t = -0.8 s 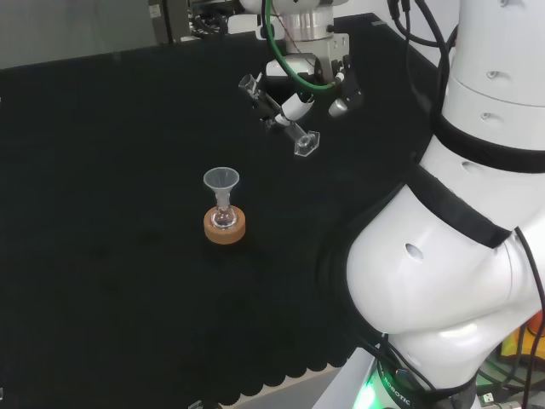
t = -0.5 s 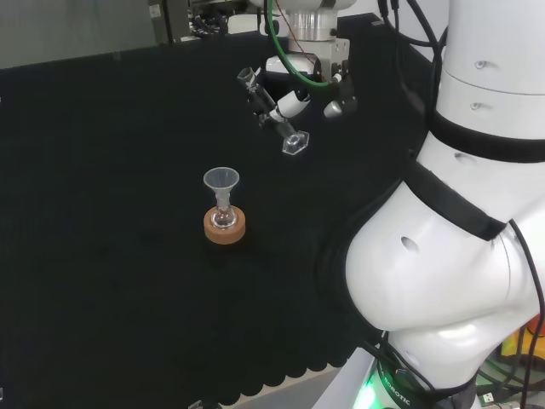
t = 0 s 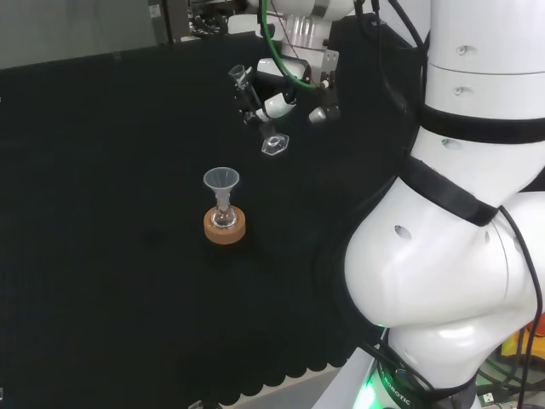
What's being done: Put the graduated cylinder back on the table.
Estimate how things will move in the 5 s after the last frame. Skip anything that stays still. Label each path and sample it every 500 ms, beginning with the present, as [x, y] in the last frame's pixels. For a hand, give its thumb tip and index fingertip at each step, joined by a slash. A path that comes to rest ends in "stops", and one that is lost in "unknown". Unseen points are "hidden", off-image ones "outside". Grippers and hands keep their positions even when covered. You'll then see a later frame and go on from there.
clear graduated cylinder: [257, 109] [242, 114] [234, 116] [231, 117] [233, 116] [231, 119] [232, 118] [235, 116] [238, 113] stops
five-fingered robot hand: [248, 118]/[239, 97] [232, 124]/[226, 100] [225, 124]/[220, 102] [221, 124]/[218, 103] [223, 121]/[221, 102] [220, 125]/[219, 105] [222, 125]/[217, 111] [226, 120]/[218, 106] [229, 115]/[219, 98] [233, 108]/[222, 88] [236, 98]/[226, 73]

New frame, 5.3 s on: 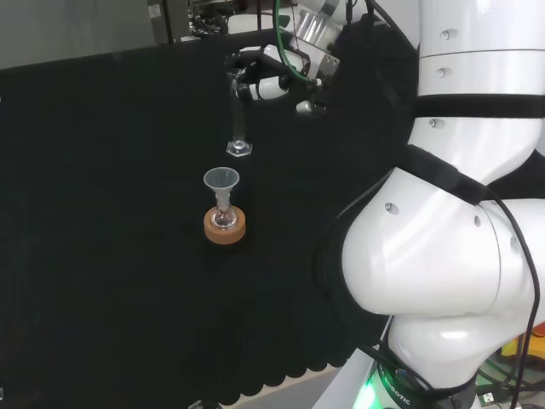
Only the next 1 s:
five-fingered robot hand: [238, 91]/[228, 65] [241, 79]/[227, 48] [243, 67]/[225, 31]

